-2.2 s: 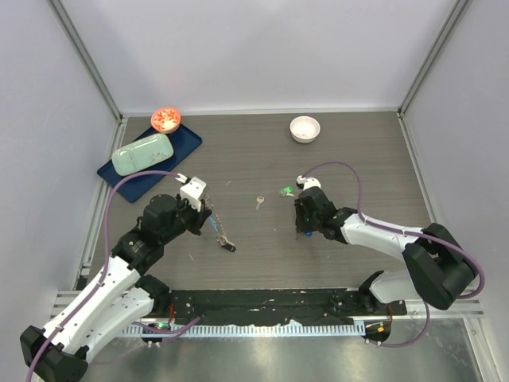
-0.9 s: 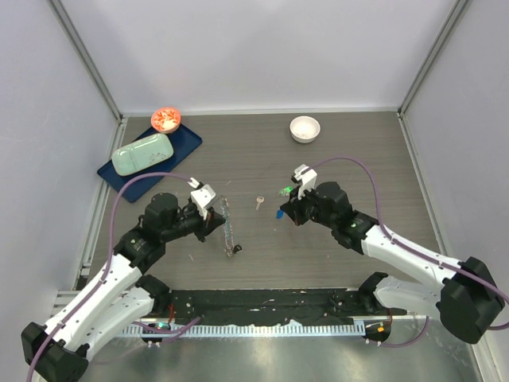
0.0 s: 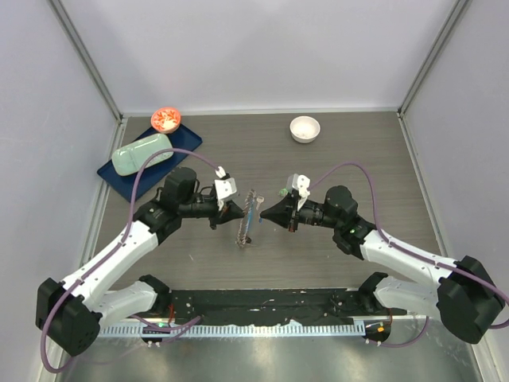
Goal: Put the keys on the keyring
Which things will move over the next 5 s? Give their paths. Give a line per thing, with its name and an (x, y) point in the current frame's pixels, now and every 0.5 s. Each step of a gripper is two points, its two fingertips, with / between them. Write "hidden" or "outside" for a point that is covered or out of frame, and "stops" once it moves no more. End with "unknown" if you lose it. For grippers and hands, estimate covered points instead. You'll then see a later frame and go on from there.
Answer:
large keyring with blue grip and black-tagged key: (247, 219) (245, 227) (247, 230) (247, 232) (248, 234) (248, 236) (248, 237) (247, 238) stops
key with blue tag: (260, 218) (258, 225) (254, 230) (252, 233) (253, 233) (253, 235) (253, 236) (254, 237) stops
robot's left gripper: (244, 214)/(244, 214) (242, 223)/(242, 223) (244, 228)/(244, 228) (245, 229)/(245, 229) (246, 231)/(246, 231) (246, 231)/(246, 231) (246, 232)/(246, 232) (246, 234)/(246, 234) (246, 235)/(246, 235) (246, 236)/(246, 236) (246, 241)/(246, 241)
robot's right gripper: (261, 214)/(261, 214) (257, 219)/(257, 219) (253, 225)/(253, 225) (253, 228)/(253, 228) (254, 227)/(254, 227) (254, 229)/(254, 229) (254, 230)/(254, 230) (254, 232)/(254, 232) (253, 234)/(253, 234) stops

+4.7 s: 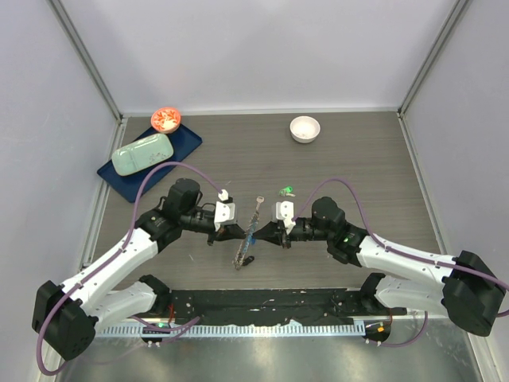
large keyring with blue grip and black-tagged key: (247, 240) (247, 242) (246, 245) (246, 247) (248, 243) (248, 239) (248, 235) (245, 233) (233, 232) (226, 233) (224, 233)
key with blue tag: (252, 240) (252, 240) (252, 241) (252, 241) (251, 241) (253, 237) (258, 236) (263, 232) (279, 240) (286, 246) (282, 241)
robot's left gripper: (246, 237)/(246, 237) (246, 242)/(246, 242) (246, 242)/(246, 242) (246, 241)/(246, 241) (247, 237)/(247, 237) (247, 233)/(247, 233) (247, 228)/(247, 228) (245, 225)/(245, 225) (228, 220)/(228, 220) (220, 221)/(220, 222) (218, 221)/(218, 221)
robot's right gripper: (252, 235)/(252, 235) (252, 235)/(252, 235) (252, 236)/(252, 236) (250, 235)/(250, 235) (246, 236)/(246, 236) (247, 232)/(247, 232) (252, 230)/(252, 230) (259, 226)/(259, 226) (276, 228)/(276, 228) (287, 236)/(287, 236) (277, 226)/(277, 226)

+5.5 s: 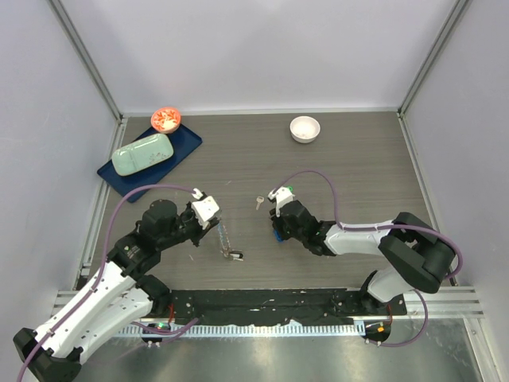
robot's right gripper: (274, 225)/(277, 223) (261, 210)/(284, 198) (266, 214)/(283, 206) (268, 224)/(277, 218) (271, 226)/(276, 223) stops

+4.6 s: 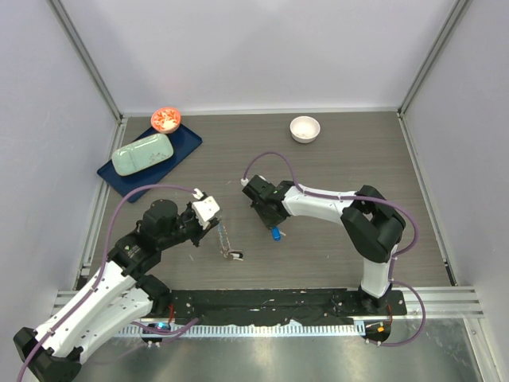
large keyring with blue grip and black-tagged key: (223, 234) (223, 234) (223, 234) (225, 233) (236, 226) (240, 226) (241, 229) (242, 233) stops
key with blue tag: (277, 233) (277, 233) (275, 227) (269, 215) (269, 202) (265, 207) (258, 217) (251, 227) (250, 229) stops
robot's left gripper: (218, 221)/(218, 221) (218, 221)/(218, 221) (218, 221)/(218, 221) (220, 221)/(220, 221) (235, 214)/(235, 214) (244, 219)/(244, 219) (240, 224)/(240, 224) (241, 227)/(241, 227) stops
robot's right gripper: (272, 225)/(275, 223) (273, 225)/(275, 224) (273, 218)/(273, 218) (272, 209)/(272, 209) (268, 192)/(268, 192) (263, 198)/(263, 198) (252, 220)/(252, 220) (250, 222)/(250, 222) (249, 226)/(249, 226) stops

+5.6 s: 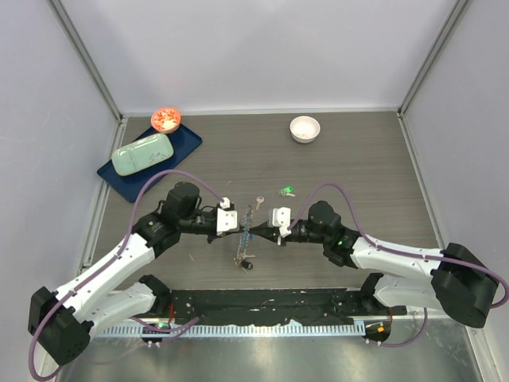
large keyring with blue grip and black-tagged key: (245, 236) (246, 237) (247, 236) (247, 235) (250, 237) (247, 239) (249, 240) (249, 242) (250, 242) (252, 243) (255, 245)
key with blue tag: (250, 235) (249, 233) (250, 229) (251, 226) (253, 227) hidden hidden hidden (262, 236) hidden hidden
robot's left gripper: (244, 230)/(244, 230) (245, 232)/(245, 232) (244, 227)/(244, 227) (242, 222)/(242, 222) (237, 214)/(239, 217) (239, 212)/(245, 221) (241, 216)/(246, 227) (253, 221)/(255, 228) (255, 223)/(256, 228) (256, 224)/(257, 228) (258, 222)/(259, 225)
robot's right gripper: (249, 230)/(249, 230) (248, 232)/(248, 232) (247, 230)/(247, 230) (247, 226)/(247, 226) (250, 225)/(250, 225) (251, 223)/(251, 223) (254, 223)/(254, 223) stops

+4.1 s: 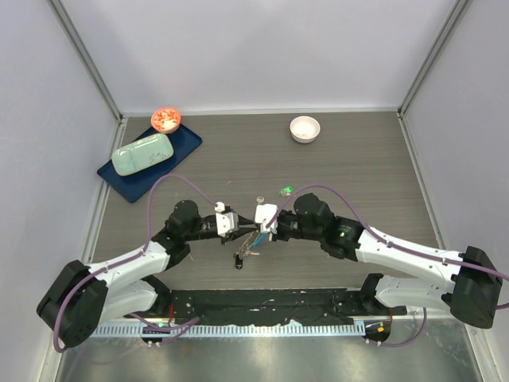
robot's left gripper: (255, 223)/(256, 228) (256, 223)/(257, 228) (258, 221)/(259, 225) (259, 222)/(259, 227) (259, 225)/(259, 225) (258, 219)/(258, 219) (248, 208)/(248, 208) (245, 208)/(249, 214) (250, 215)/(254, 228) (257, 222)/(258, 230) (257, 226)/(257, 226)

